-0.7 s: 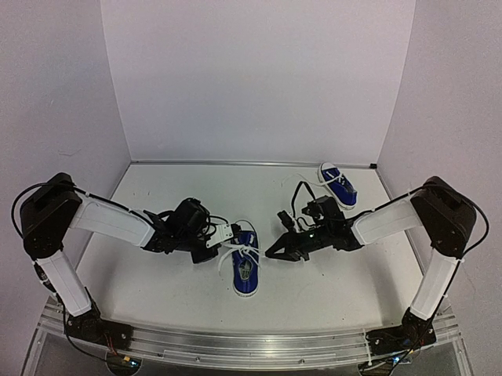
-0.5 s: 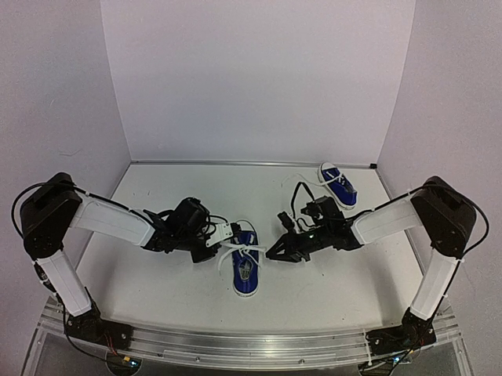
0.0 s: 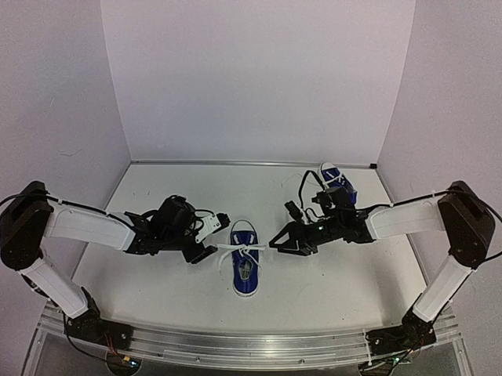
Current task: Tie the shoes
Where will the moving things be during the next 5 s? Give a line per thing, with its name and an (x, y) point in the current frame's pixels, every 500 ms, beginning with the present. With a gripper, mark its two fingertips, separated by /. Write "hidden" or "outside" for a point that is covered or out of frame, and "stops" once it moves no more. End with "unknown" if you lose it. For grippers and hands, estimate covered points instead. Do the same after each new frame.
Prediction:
left gripper: (217, 249)/(213, 247) (214, 244)/(209, 241) (213, 242)/(208, 239) (218, 250)/(214, 246) (226, 259)/(222, 253) (229, 257)/(226, 252) (225, 251)/(223, 248) (223, 247)/(221, 245) (222, 246)/(220, 243) (220, 244)/(218, 242) (221, 235)/(216, 232)
right gripper: (269, 244)/(278, 251) (246, 247)/(254, 253) (233, 249)/(238, 254) (244, 245)/(250, 250) (260, 241)/(268, 246) (256, 244)/(265, 250) (259, 247)/(264, 251) (265, 249)/(269, 252) (269, 250)/(273, 252) (270, 249)/(274, 252) (264, 229)/(273, 236)

